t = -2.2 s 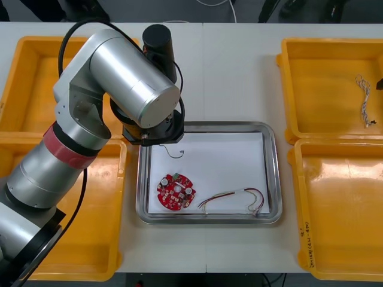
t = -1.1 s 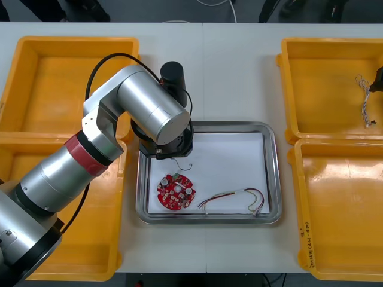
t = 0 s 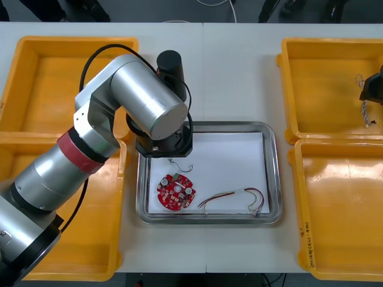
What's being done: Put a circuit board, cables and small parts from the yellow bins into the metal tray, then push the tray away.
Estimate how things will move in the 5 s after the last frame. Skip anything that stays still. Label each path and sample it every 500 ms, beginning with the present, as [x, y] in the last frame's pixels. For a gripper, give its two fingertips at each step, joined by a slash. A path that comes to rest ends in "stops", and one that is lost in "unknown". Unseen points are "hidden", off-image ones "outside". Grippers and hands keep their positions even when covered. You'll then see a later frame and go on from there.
small motor with short wire: hidden [96, 126] [96, 126] [96, 126] [96, 126] [96, 126] [96, 126] [96, 126] [94, 124] [89, 116] [87, 112]
twisted grey and white cable: [366, 101] [366, 101] [365, 101] [365, 101] [365, 101] [361, 98] [361, 95] [367, 90] [370, 77] [353, 69] [313, 95]
robot's left gripper: [181, 151]/[161, 152] [168, 132]/[147, 134] [136, 111]/[115, 113] [108, 106]/[87, 106] [99, 102]/[80, 104] [101, 105]/[82, 108] [105, 114]/[87, 117] [97, 118]/[96, 118] [97, 115]/[96, 115] [89, 102]/[88, 102] [84, 96]/[83, 96]
robot's right gripper: [362, 98]/[381, 103] [359, 96]/[377, 101] [354, 97]/[371, 102] [353, 98]/[369, 104] [357, 98]/[363, 101] [359, 99]/[359, 99] [361, 92]/[361, 92] [369, 89]/[369, 89] [378, 71]/[378, 71] [358, 63]/[358, 63] [301, 90]/[301, 90]

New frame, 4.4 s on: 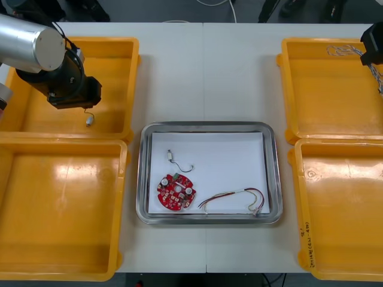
small motor with short wire: [89, 117] [87, 113] [85, 108] [83, 104] [83, 105] [83, 105] [83, 105] [83, 105] [83, 105] hidden hidden
twisted grey and white cable: [361, 64] [321, 89] [281, 115] [242, 141] [237, 150] [233, 156] stops
robot's left gripper: [90, 106]/[89, 106] [83, 97]/[82, 97] [85, 89]/[83, 89] [88, 87]/[80, 87] [91, 86]/[74, 88] [90, 89]/[71, 91] [90, 88]/[71, 89] [90, 94]/[72, 95] [93, 100]/[76, 102] [97, 109]/[81, 110] [98, 111]/[81, 112]
robot's right gripper: [364, 62]/[364, 62] [312, 83]/[312, 83] [274, 116]/[274, 116] [244, 139]/[244, 138] [237, 151]/[237, 151] [232, 151]/[233, 151] [231, 156]/[232, 154] [229, 163]/[237, 147] [235, 165]/[243, 148] [245, 152]/[256, 134] [262, 115]/[280, 105]

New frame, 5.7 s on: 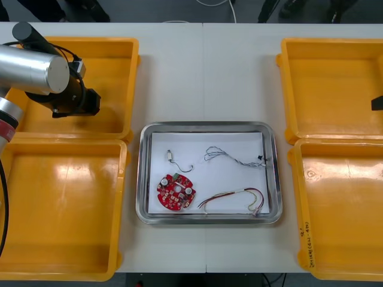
robot's left gripper: [90, 111]/[87, 111] [86, 111]/[83, 111] [81, 104]/[78, 103] [101, 95]/[97, 95] [135, 112]/[131, 112] [160, 134]/[156, 134] [173, 144]/[170, 144] [178, 148]/[170, 149] [184, 149]/[165, 149] [179, 142]/[159, 143] [156, 115]/[135, 119]
robot's right gripper: [372, 106]/outside outside outside outside outside outside outside stops

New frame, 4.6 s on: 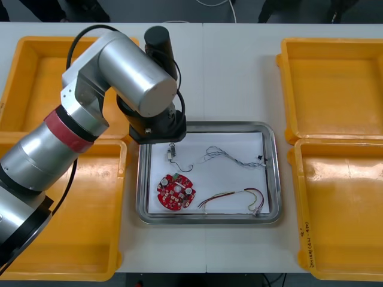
robot's left gripper: [175, 139]/[156, 140] [150, 107]/[129, 112] [110, 87]/[88, 90] [73, 83]/[51, 86] [52, 114]/[29, 116] [39, 141]/[15, 142] [22, 151]/outside stops
robot's right gripper: outside outside [365, 153]/outside [307, 158]/[324, 144] [268, 171]/[282, 154] [232, 192]/[245, 173] [223, 227]/[228, 203] [212, 229]/[216, 207] [213, 234]/[216, 212] [206, 237]/[209, 215] [206, 234]/[209, 212]

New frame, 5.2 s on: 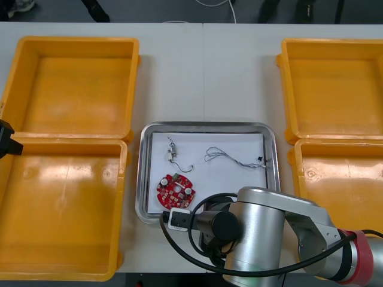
small motor with long curved wire: [178, 161] [185, 157] [185, 154] [184, 150] [181, 147] [178, 143] [178, 135] [177, 123] [176, 111] [177, 100] [178, 91]
small motor with short wire: [172, 148] [181, 144] [180, 141] [179, 137] [175, 135] [172, 131] [171, 123] [171, 111] [170, 100] [171, 90] [173, 81]
twisted grey and white cable: [234, 158] [240, 161] [239, 160] [239, 155] [235, 148] [232, 142] [231, 134] [230, 122] [227, 110] [228, 100] [228, 91]
metal tray with white liner: [208, 173] [213, 173] [211, 170] [211, 165] [209, 160] [207, 155] [207, 146] [206, 133] [204, 120] [204, 109] [204, 99]
round red circuit board: [176, 192] [179, 188] [177, 185] [178, 181] [176, 178] [175, 174] [175, 165] [174, 152] [173, 139] [174, 127] [174, 116]
red, black and yellow cable: hidden hidden hidden hidden [232, 187] [232, 182] [231, 173] [229, 160] [226, 146] [226, 135] hidden
robot's right gripper: [206, 233]/[209, 212] [207, 224]/[208, 218] [205, 220]/[206, 214] [207, 214]/[208, 209] [207, 210]/[208, 204] [205, 202]/[206, 197] [206, 193]/[206, 188] [204, 179]/[205, 175] [203, 164]/[203, 159] [203, 152]/[203, 147] [203, 139]/[204, 135]

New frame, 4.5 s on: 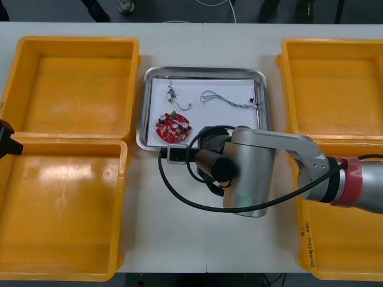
small motor with long curved wire: [177, 100] [178, 91] [179, 81] [178, 76] [177, 72] stops
small motor with short wire: [171, 90] [173, 81] [174, 71] [173, 66] [172, 62] stops
twisted grey and white cable: [228, 100] [228, 91] [228, 82] [227, 76] [225, 71] [225, 68] stops
metal tray with white liner: [204, 109] [204, 99] [204, 89] [203, 84] [202, 79] [202, 74] stops
round red circuit board: [174, 127] [174, 116] [174, 105] [174, 100] [173, 96] stops
red, black and yellow cable: [226, 135] hidden hidden hidden hidden hidden hidden [224, 100] stops
robot's right gripper: [203, 152]/[203, 147] [203, 139]/[204, 135] [203, 128]/[203, 124] [201, 123]/[201, 119] [201, 117]/[202, 113] [201, 112]/[201, 108] [201, 116]/[201, 108] [202, 121]/[203, 103] [203, 133]/[202, 114] [212, 148]/[215, 126] [265, 164]/[280, 144]

